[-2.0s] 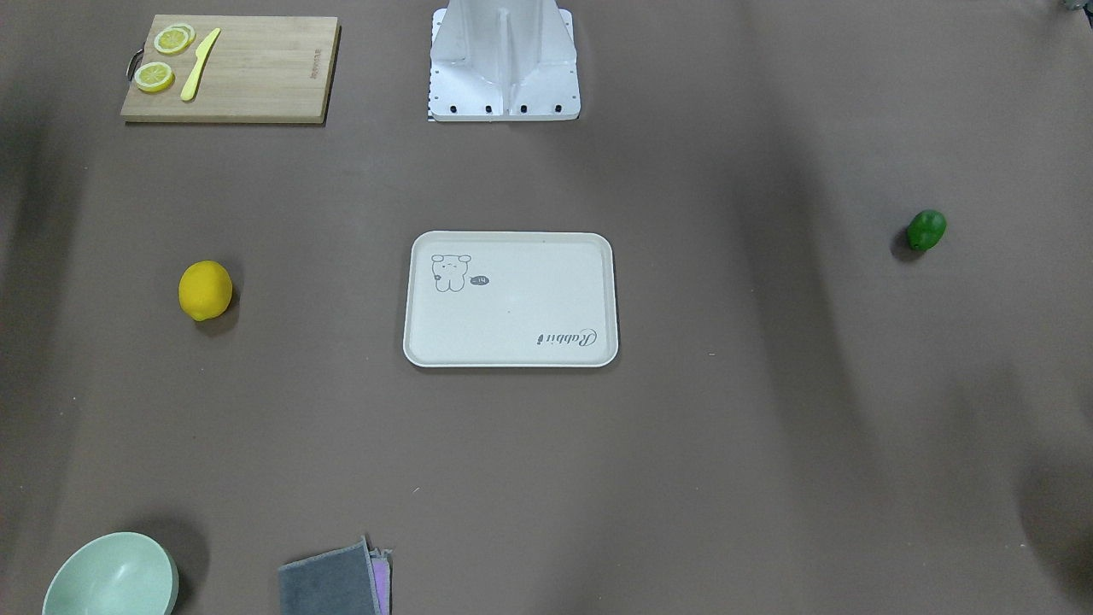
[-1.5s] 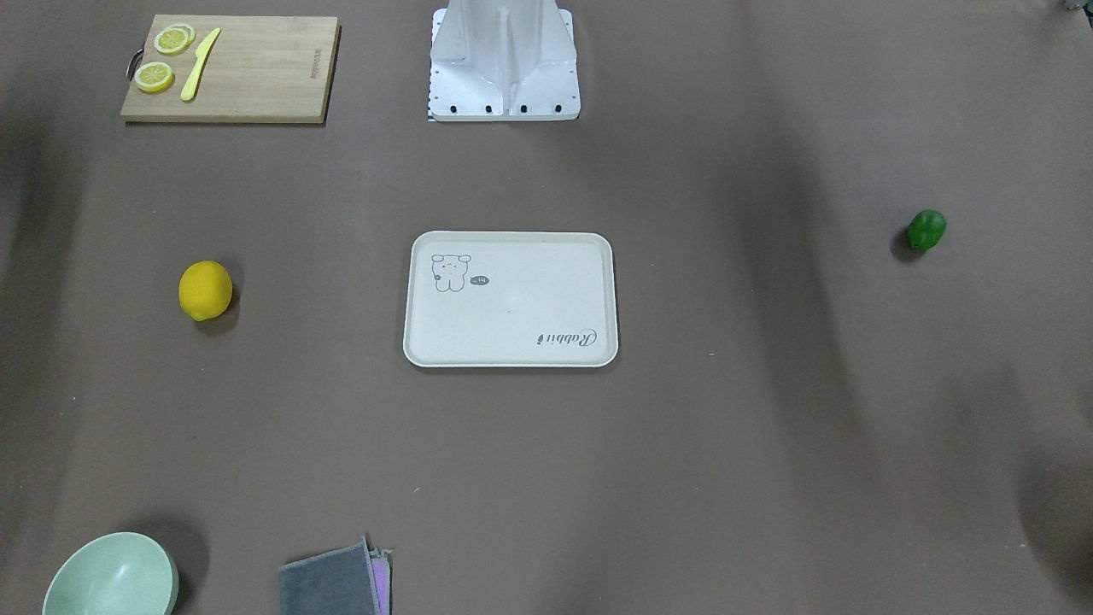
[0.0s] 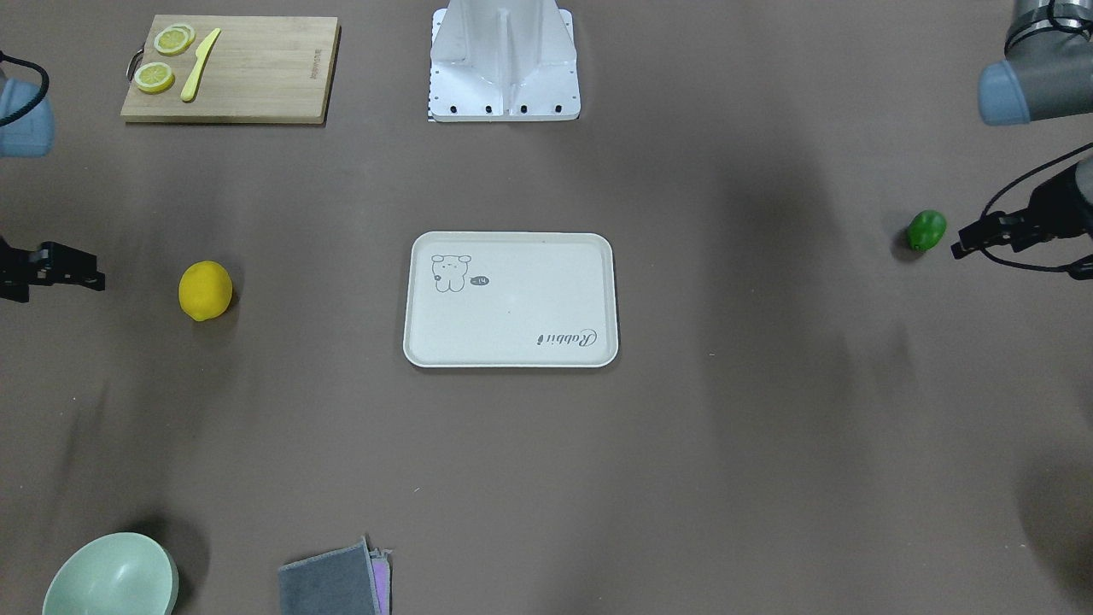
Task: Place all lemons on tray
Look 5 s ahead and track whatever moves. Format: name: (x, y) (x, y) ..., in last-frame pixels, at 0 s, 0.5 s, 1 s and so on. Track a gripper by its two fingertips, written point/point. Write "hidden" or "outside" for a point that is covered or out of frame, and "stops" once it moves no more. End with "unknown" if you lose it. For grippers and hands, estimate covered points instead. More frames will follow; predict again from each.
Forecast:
yellow lemon: (205, 290) (205, 290) (205, 290) (205, 290) (205, 290) (218, 293) (273, 296) (345, 297) (403, 296) (431, 298) (434, 301)
robot's left gripper: (1008, 246)/(953, 251) (952, 214)/(899, 208) (959, 216)/(906, 202) (971, 222)/(916, 206) (969, 233)/(915, 217) (966, 239)/(913, 223) (964, 244)/(911, 228) (961, 244)/(908, 228) (945, 232)/(897, 217) (942, 229)/(900, 216) (932, 224)/(907, 215)
robot's right gripper: (93, 282)/(18, 294) (166, 288)/(95, 304) (202, 286)/(135, 304) (218, 284)/(154, 301) (223, 282)/(165, 297) (223, 283)/(180, 294) (292, 293)/(248, 311) (375, 275)/(331, 289) (434, 282)/(392, 298) (450, 278)/(410, 295) (448, 279)/(408, 296)

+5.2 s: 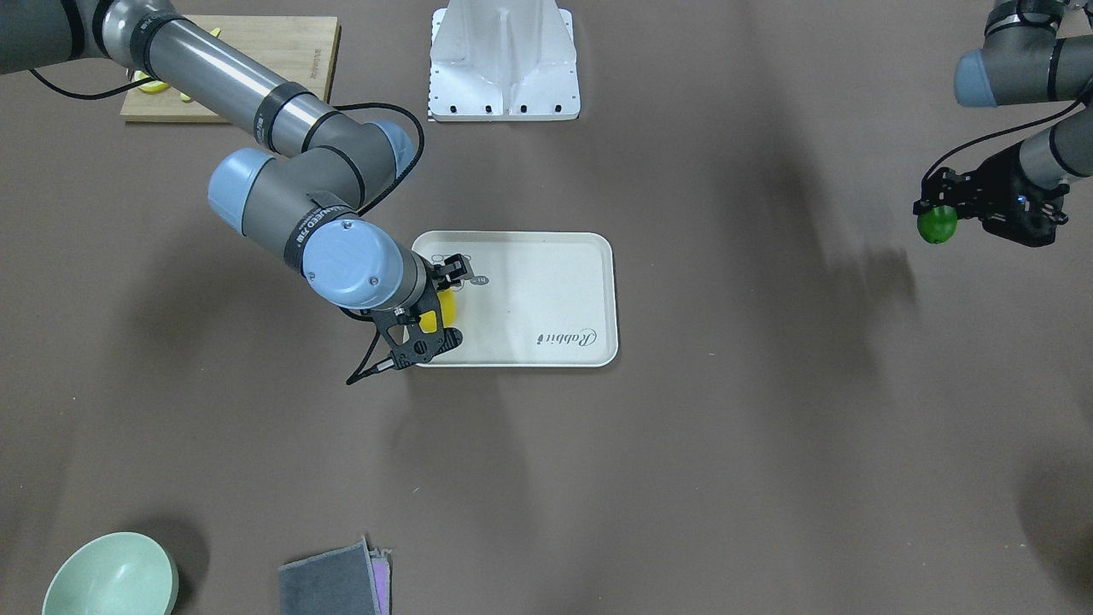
green lime: (938, 222) (845, 238) (752, 255) (670, 268) (615, 274) (560, 279) (534, 280) (532, 276) stops
robot's left gripper: (941, 219)/(916, 211) (941, 209)/(913, 202) (825, 239)/(796, 235) (654, 257)/(624, 252) (570, 266)/(540, 261) (572, 268)/(534, 260) (654, 297)/(596, 287) (855, 315)/(778, 304) (1090, 266)/(1005, 277) outside/(1082, 235) outside
robot's right gripper: (450, 281)/(400, 301) (425, 306)/(363, 328) (319, 328)/(256, 356) (231, 310)/(167, 345) (112, 287)/(36, 319) outside outside outside outside outside outside

